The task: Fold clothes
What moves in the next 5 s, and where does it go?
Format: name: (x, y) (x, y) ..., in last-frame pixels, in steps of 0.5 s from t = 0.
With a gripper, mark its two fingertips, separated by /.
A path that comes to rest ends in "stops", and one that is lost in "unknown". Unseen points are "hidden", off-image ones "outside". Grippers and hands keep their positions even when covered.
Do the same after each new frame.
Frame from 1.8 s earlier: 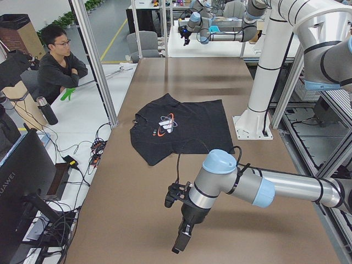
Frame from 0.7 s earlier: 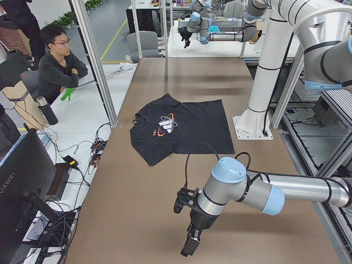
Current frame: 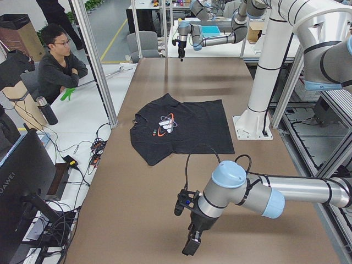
left gripper: (185, 254)/(191, 255) (184, 254)/(191, 254) (183, 253)/(190, 254) (183, 253)/(190, 253) (183, 252)/(189, 253) (183, 252)/(189, 252) (183, 252)/(189, 253) (184, 253)/(190, 254) (182, 247)/(188, 248) (180, 238)/(186, 240) (176, 226)/(182, 228)
right gripper: (180, 61)/(183, 61) (175, 71)/(177, 71) (169, 81)/(171, 81) (168, 87)/(169, 87) (167, 93)/(169, 93) (168, 92)/(169, 92) (167, 93)/(169, 93) (166, 98)/(167, 98) (167, 101)/(168, 101) (168, 104)/(169, 104) (170, 107)/(171, 107)

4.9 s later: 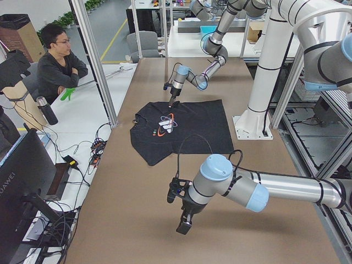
left gripper: (178, 232)/(184, 234) (166, 201)/(170, 202) (155, 173)/(157, 174) (154, 171)/(157, 171) (153, 168)/(156, 169) (153, 166)/(155, 167) (157, 152)/(158, 153) (163, 130)/(164, 130) (163, 129)/(165, 130) (164, 129)/(167, 129) (174, 133)/(178, 134)
right gripper: (169, 107)/(171, 107) (173, 108)/(174, 108) (176, 108)/(177, 108) (176, 108)/(177, 108) (176, 108)/(177, 108) (176, 108)/(177, 108) (176, 108)/(177, 108) (177, 108)/(178, 108) (177, 107)/(179, 107) (177, 106)/(179, 106) (186, 103)/(188, 103)

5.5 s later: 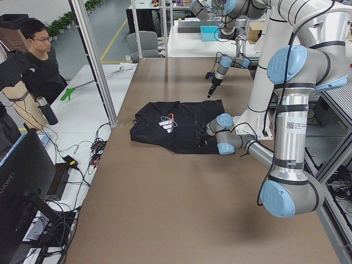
left gripper: (199, 146)/(202, 146) (201, 146)/(205, 146) (202, 146)/(205, 146) (202, 146)/(206, 146) (202, 146)/(206, 146) (215, 150)/(219, 150) (229, 153)/(233, 155) (232, 152)/(234, 154) (234, 150)/(236, 154) (235, 149)/(236, 153) (234, 148)/(235, 151)
right gripper: (207, 97)/(210, 97) (214, 98)/(216, 99) (217, 99)/(218, 99) (219, 100)/(220, 100) (220, 101)/(222, 101) (221, 99)/(222, 99) stops

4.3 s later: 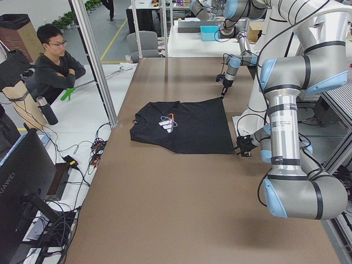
black printed T-shirt: (184, 126) (184, 126) (184, 126) (183, 126) (182, 126) (180, 126) (174, 124) (168, 123) (164, 123) (162, 123) (161, 124)
left gripper: (235, 149)/(237, 154) (234, 149)/(235, 152) (233, 148)/(234, 150) (230, 145)/(230, 147) (225, 141)/(226, 142) (217, 138)/(218, 139) (199, 137)/(200, 138) (181, 137)/(182, 138) (165, 138)/(166, 139) (153, 140)/(154, 142) (148, 144)/(149, 145)
right gripper: (222, 98)/(223, 98) (222, 98)/(223, 98) (222, 98)/(223, 98) (218, 98)/(219, 98) (212, 99)/(214, 99) (204, 98)/(206, 98) (188, 92)/(189, 92) (171, 85)/(173, 85) (159, 86)/(160, 86) (152, 89)/(153, 89) (151, 90)/(153, 90)

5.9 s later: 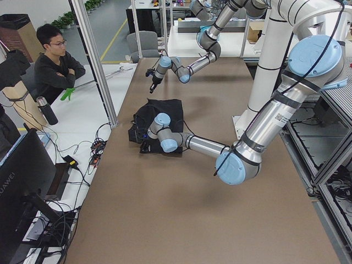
black printed T-shirt: (158, 127) (158, 127) (158, 127) (159, 126) (160, 126) (162, 125) (180, 122) (195, 120) (202, 118) stops
left gripper: (140, 149)/(141, 152) (139, 148)/(141, 150) (138, 147)/(141, 149) (137, 146)/(140, 147) (137, 146)/(141, 147) (137, 145)/(141, 146) (137, 145)/(141, 146) (138, 143)/(143, 144) (146, 142)/(151, 143) (168, 145)/(173, 147) (177, 147)/(181, 148)
right gripper: (150, 92)/(152, 93) (160, 95)/(162, 95) (170, 97)/(172, 98) (180, 99)/(182, 100) (183, 98)/(184, 99) (186, 97)/(187, 97) (209, 96)/(210, 96) (224, 95)/(226, 95) (228, 95)/(231, 94) (219, 97)/(222, 96) (217, 97)/(220, 97)

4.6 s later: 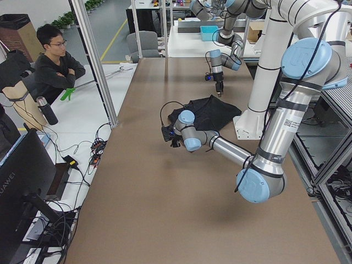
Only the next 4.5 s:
black printed T-shirt: (202, 118) (202, 118) (202, 118) (202, 118) (202, 118) (198, 121) (194, 124) (189, 125) (184, 125) (179, 124)
left gripper: (171, 146)/(175, 147) (177, 147)/(182, 148) (184, 148)/(189, 150) (191, 149)/(196, 152) (193, 150)/(195, 151) (181, 150)/(182, 151) (167, 150)/(169, 151) (159, 145)/(161, 146) (152, 139)/(154, 141) (145, 133)/(147, 135)
right gripper: (218, 97)/(221, 96) (217, 97)/(220, 97) (215, 98)/(218, 97) (213, 98)/(216, 98) (213, 98)/(216, 98) (212, 99)/(215, 99) (211, 100)/(214, 99) (209, 102)/(211, 101) (207, 104)/(209, 104) (204, 106)/(206, 106)

